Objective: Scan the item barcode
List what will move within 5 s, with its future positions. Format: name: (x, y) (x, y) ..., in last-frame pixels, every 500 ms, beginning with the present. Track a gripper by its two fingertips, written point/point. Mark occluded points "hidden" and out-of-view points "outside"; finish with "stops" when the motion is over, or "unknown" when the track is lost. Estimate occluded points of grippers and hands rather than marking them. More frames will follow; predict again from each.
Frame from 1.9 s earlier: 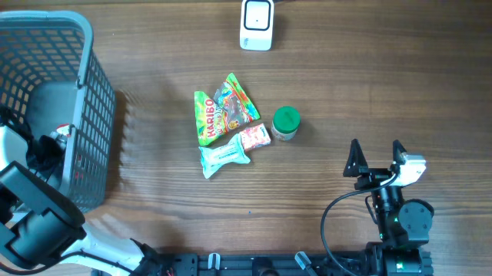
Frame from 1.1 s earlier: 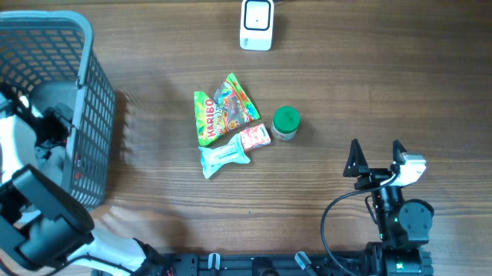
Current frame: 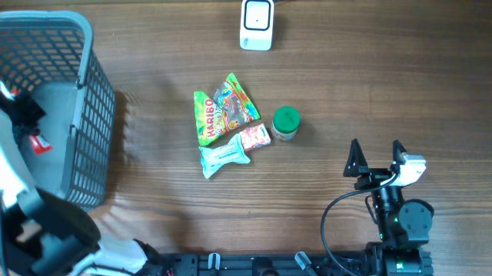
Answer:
red stick sachet: (28, 120) (35, 53) (184, 69) (308, 109) (328, 145) (328, 150) stops
robot's left gripper: (31, 122)/(31, 122) (31, 55)/(31, 55) (214, 76)/(214, 76) (324, 108)/(324, 108) (327, 131)/(346, 139) (308, 73)/(331, 79) outside outside outside outside/(18, 68) outside/(21, 67)
robot's right gripper: (355, 140)/(393, 141) (355, 140)/(393, 141) (355, 140)/(393, 141) (355, 140)/(393, 141) (355, 140)/(393, 141) (355, 140)/(393, 141) (355, 140)/(393, 141) (356, 138)/(379, 149) (347, 128)/(372, 142) (352, 95)/(380, 116) (334, 131)/(350, 152)

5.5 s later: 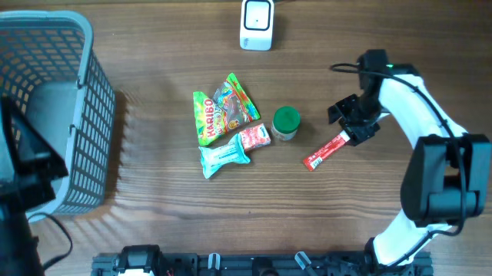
red stick sachet: (328, 150) (327, 149) (325, 148) (333, 152) (333, 133) (323, 82) (301, 12) (274, 1) (267, 2) (316, 7) (399, 15)
robot's left gripper: outside/(3, 101) outside outside outside/(21, 143) outside/(66, 216) outside/(76, 242) outside/(32, 228) outside/(20, 206) outside/(10, 207) outside/(5, 209) outside/(5, 209)
robot's right gripper: (332, 124)/(345, 143) (328, 136)/(340, 149) (332, 144)/(333, 145) (347, 139)/(347, 140) (351, 133)/(351, 134) (325, 60)/(326, 60) outside outside outside outside outside

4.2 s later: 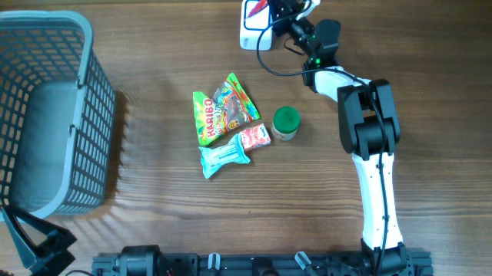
red stick sachet: (266, 2) (349, 10) (432, 18) (490, 120) (490, 127) stops
small jar with green lid: (285, 123) (285, 123) (285, 123) (285, 123) (285, 123) (285, 123) (285, 123) (285, 123) (293, 127) (306, 132) (319, 138)
robot's left gripper: outside/(5, 209) outside/(5, 209) outside/(7, 208) outside/(25, 202) (40, 175)/(95, 157) (100, 148)/(143, 140) (116, 150)/(155, 143) stops
robot's right gripper: outside outside (451, 17)/(452, 17) outside (488, 21)/outside (321, 53)/(349, 74) (296, 92)/(325, 120) (280, 106)/(306, 131) (275, 108)/(300, 129) (279, 115)/(301, 123) (302, 118)/(337, 110)

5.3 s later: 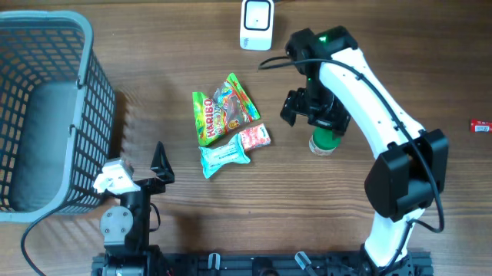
small jar with green lid: (325, 140) (325, 140) (325, 139) (322, 131) (317, 123) (316, 122) (316, 122) (316, 123) (310, 126) (297, 105) (282, 67)
robot's right gripper: (295, 124)/(332, 139) (306, 121)/(320, 152) (315, 128)/(326, 158) (311, 123)/(332, 139) (297, 120)/(331, 112) (300, 109)/(331, 132) (307, 111)/(327, 139) (308, 114)/(320, 133) (302, 115)/(318, 132) (287, 135)/(308, 152) (272, 105)/(289, 119)

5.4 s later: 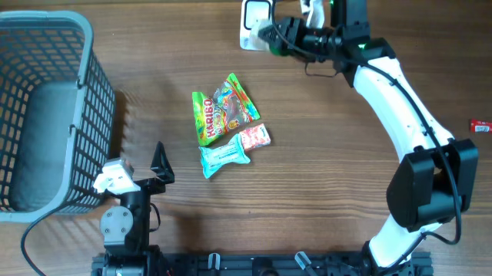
small jar with green lid: (270, 37) (268, 12) (266, 12) (314, 16) (363, 21) (462, 79) (462, 100) (462, 108) stops
robot's right gripper: (261, 32)/(277, 39) outside outside (252, 9)/(273, 8) (359, 12)/(383, 22) (466, 75)/(479, 97) (459, 94)/(475, 126) (413, 33)/(436, 68) (254, 111)/(291, 109) (243, 134)/(275, 125) (246, 134)/(265, 128)

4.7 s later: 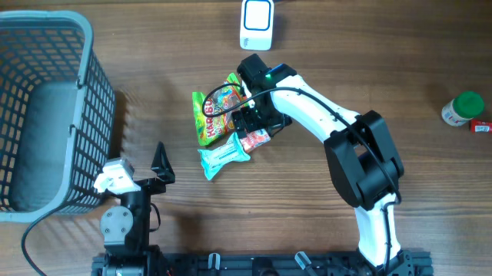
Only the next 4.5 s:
small pink-and-white packet: (254, 139) (260, 140) (268, 137) (268, 137) (271, 144) (274, 139) (266, 104) (258, 75) hidden (251, 2)
robot's right gripper: (240, 135)/(271, 126) (254, 137)/(267, 133) (279, 116)/(290, 115) (268, 133)/(291, 130) (272, 141)/(273, 140) (287, 136)/(288, 137) (280, 127)/(281, 128) (261, 22)/(262, 23) outside (264, 4)/(266, 4)

